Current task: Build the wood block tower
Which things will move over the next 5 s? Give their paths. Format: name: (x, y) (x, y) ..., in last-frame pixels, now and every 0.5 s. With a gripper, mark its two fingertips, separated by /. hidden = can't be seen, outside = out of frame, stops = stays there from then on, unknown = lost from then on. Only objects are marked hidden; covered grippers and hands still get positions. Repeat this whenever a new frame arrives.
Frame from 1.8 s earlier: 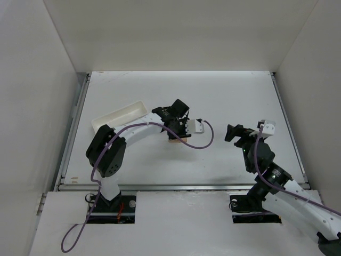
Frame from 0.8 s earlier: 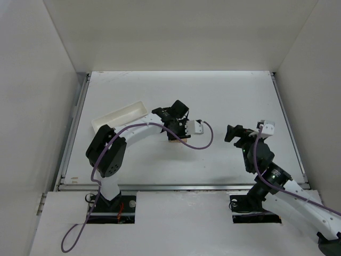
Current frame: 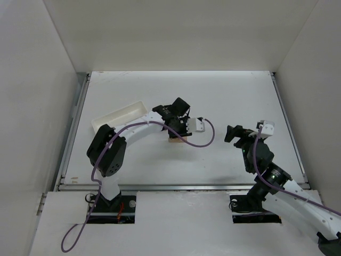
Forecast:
robot's left gripper: (178, 131)/(178, 137) (178, 132)/(179, 138) (178, 132)/(179, 138) (178, 132)/(179, 138) (177, 130)/(178, 141) (177, 129)/(178, 142) (177, 127)/(178, 141) (178, 125)/(179, 139) (175, 101)/(182, 115) (151, 100)/(158, 106) (150, 109)/(155, 124)
robot's right gripper: (229, 125)/(248, 129) (229, 125)/(248, 129) (229, 125)/(248, 129) (229, 125)/(248, 129) (229, 125)/(248, 129) (229, 125)/(248, 129) (228, 125)/(247, 129) (228, 125)/(247, 129) (225, 126)/(244, 128) (209, 105)/(228, 107) (204, 108)/(223, 109)

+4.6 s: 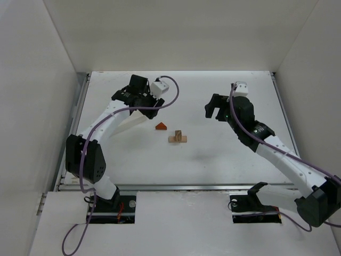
red-orange triangular block: (161, 126) (161, 126) (161, 126) (161, 126) hidden (161, 126) hidden (148, 111) (149, 112) (150, 116) (147, 116)
robot's left gripper: (149, 107)/(157, 114) (154, 110)/(156, 125) (160, 118)/(158, 133) (161, 118)/(160, 131) (162, 120)/(162, 128) (159, 122)/(160, 127) (150, 106)/(152, 111) (142, 106)/(144, 111) (146, 107)/(148, 112) (147, 112)/(148, 117) (144, 112)/(145, 117)
robot's right gripper: (206, 106)/(225, 107) (206, 110)/(224, 110) (208, 114)/(226, 114) (208, 116)/(226, 116) (208, 116)/(226, 116) (208, 116)/(227, 116) (205, 116)/(223, 114) (197, 104)/(212, 100) (181, 114)/(191, 104) (167, 113)/(178, 102) (151, 117)/(158, 105)

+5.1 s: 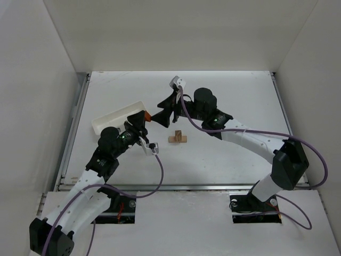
red-orange triangular block: (147, 116) (147, 116) (147, 116) (146, 115) (146, 114) (149, 112) (168, 104) (173, 120) (175, 124) (177, 127) (175, 124)
robot's left gripper: (144, 112)/(145, 116) (144, 111)/(145, 116) (144, 112)/(145, 116) (144, 111)/(144, 116) (143, 111)/(144, 117) (137, 101)/(144, 122) (137, 89)/(150, 109) (168, 106)/(167, 126) (173, 112)/(169, 130) (176, 115)/(175, 130) (166, 110)/(169, 126)
robot's right gripper: (150, 118)/(157, 106) (144, 124)/(150, 113) (143, 118)/(147, 110) (142, 118)/(146, 111) (142, 118)/(144, 113) (149, 115)/(152, 110) (167, 108)/(171, 102) (172, 124)/(175, 118) (173, 129)/(175, 123) (175, 132)/(177, 125) (175, 127)/(177, 120)

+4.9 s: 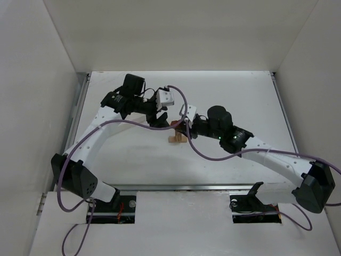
red-orange triangular block: (175, 124) (175, 121) (176, 121) (176, 121) (177, 121) (177, 121) (176, 121) (178, 124) (181, 128) stops
robot's left gripper: (168, 110)/(170, 126) (170, 107)/(171, 123) (176, 113)/(176, 125) (176, 117)/(176, 124) (175, 120)/(176, 127) (174, 119)/(175, 125) (172, 118)/(173, 124) (173, 122)/(175, 128) (178, 125)/(179, 130) (175, 128)/(177, 133) (177, 128)/(178, 133)
robot's right gripper: (175, 129)/(177, 122) (174, 125)/(177, 118) (175, 125)/(177, 118) (175, 124)/(178, 117) (175, 127)/(178, 119) (173, 132)/(179, 117) (179, 132)/(190, 114) (204, 113)/(223, 108) (209, 112)/(228, 112) stops

